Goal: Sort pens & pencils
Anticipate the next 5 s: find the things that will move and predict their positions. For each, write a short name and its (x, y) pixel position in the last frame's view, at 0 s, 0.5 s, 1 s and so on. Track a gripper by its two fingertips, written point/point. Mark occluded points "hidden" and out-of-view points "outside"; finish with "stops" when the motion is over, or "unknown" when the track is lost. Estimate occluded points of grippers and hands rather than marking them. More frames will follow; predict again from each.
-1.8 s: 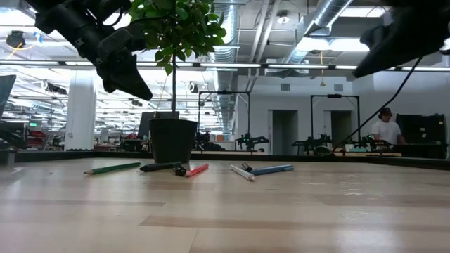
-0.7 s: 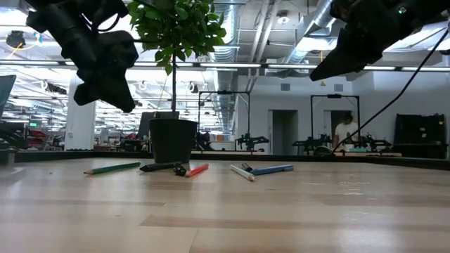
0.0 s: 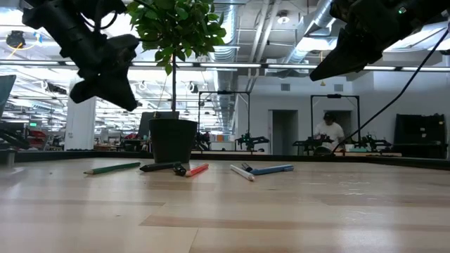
robot's left gripper: (132, 109)/(134, 107) (122, 137)/(125, 135) (127, 145)/(130, 144) (129, 141)/(132, 140) (128, 148)/(131, 147) (129, 156)/(132, 156) (125, 153)/(128, 152) (132, 151)/(135, 151) (136, 150)/(139, 149) (130, 151)/(135, 150) (127, 153)/(139, 148)

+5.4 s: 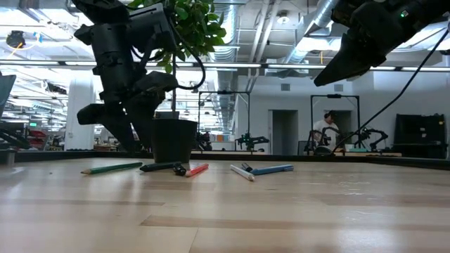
green pencil: (112, 168) (112, 168) (116, 168) (120, 168) (125, 168) (134, 168) (134, 168) (133, 168) (124, 169) (124, 169) (130, 163)
robot's left gripper: (133, 151)/(145, 147) (112, 155)/(125, 153) (121, 151)/(134, 149) (119, 170)/(133, 170) (134, 161)/(147, 161) (134, 163)/(147, 162) (130, 173)/(144, 173) (135, 171)/(141, 171) (138, 171)/(139, 171) (140, 168)/(140, 168) (143, 159)/(144, 159)

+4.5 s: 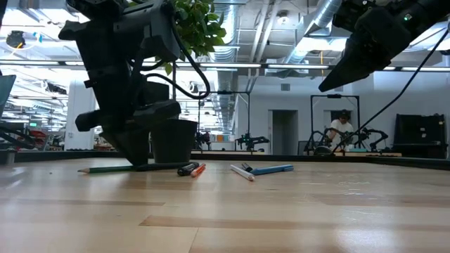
green pencil: (124, 169) (130, 163) (136, 145) (140, 83) (140, 29) (130, 9) (112, 8) (102, 10) (105, 10) (129, 17) (143, 21)
robot's left gripper: (140, 168)/(140, 168) (143, 159)/(144, 159) (147, 150)/(147, 150) (154, 79)/(154, 79) (152, 23)/(152, 23) outside outside outside outside (131, 11)/(131, 11) (140, 13)/(140, 13)
robot's right gripper: (320, 88)/(320, 89) (321, 88)/(320, 89) (321, 88)/(320, 89) (321, 89)/(321, 90) (321, 89)/(321, 90) (321, 89)/(321, 90) (307, 75)/(308, 77) (300, 68)/(301, 71) (299, 68)/(301, 71) (291, 66)/(292, 69) (291, 66)/(293, 68)

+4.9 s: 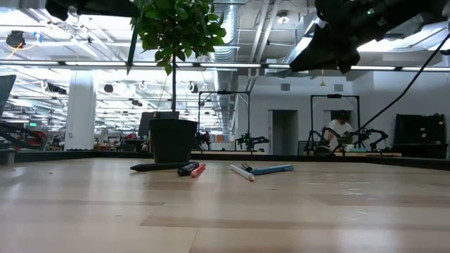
green pencil: (138, 22) (165, 13) (192, 4) (195, 5) (201, 14) (213, 26) (214, 27) (214, 27) (214, 28) stops
robot's left gripper: (137, 14)/(137, 14) (176, 22)/(176, 22) outside outside (196, 14)/(196, 14) (212, 13)/(212, 13) (212, 15)/(212, 15) (212, 15)/(212, 15) (212, 16)/(212, 15) stops
robot's right gripper: (291, 67)/(292, 69) (291, 66)/(293, 68) (294, 60)/(295, 62) (259, 26)/(259, 30) outside (257, 1)/(257, 7) (256, 2)/(257, 8) (255, 11)/(255, 16) (251, 3)/(251, 9) (249, 8)/(249, 14) outside/(244, 3)

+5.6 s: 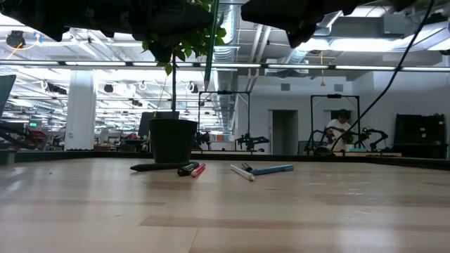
green pencil: (212, 33) (212, 34) (212, 36) (212, 37) (212, 37) (213, 36) (215, 35) (220, 26) (225, 20) stops
robot's left gripper: (211, 20)/(211, 20) (211, 21)/(211, 21) (211, 23)/(211, 23) (211, 23)/(211, 23) (211, 26)/(211, 26) (211, 23)/(211, 23) (213, 24)/(213, 24) (216, 12)/(216, 12) (223, 17)/(223, 17) stops
robot's right gripper: (244, 11)/(244, 16) outside outside outside outside outside/(233, 1) outside outside outside (200, 1)/(204, 16) outside/(212, 1)

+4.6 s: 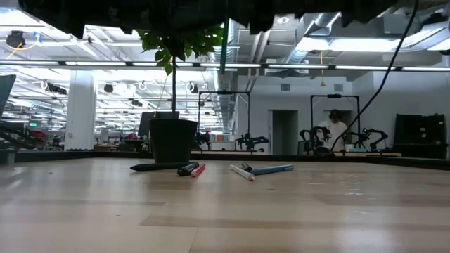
green pencil: (226, 20) (226, 20) (226, 21) (227, 22) (227, 25) (228, 27) stops
robot's right gripper: outside/(206, 4) outside/(212, 1) outside stops

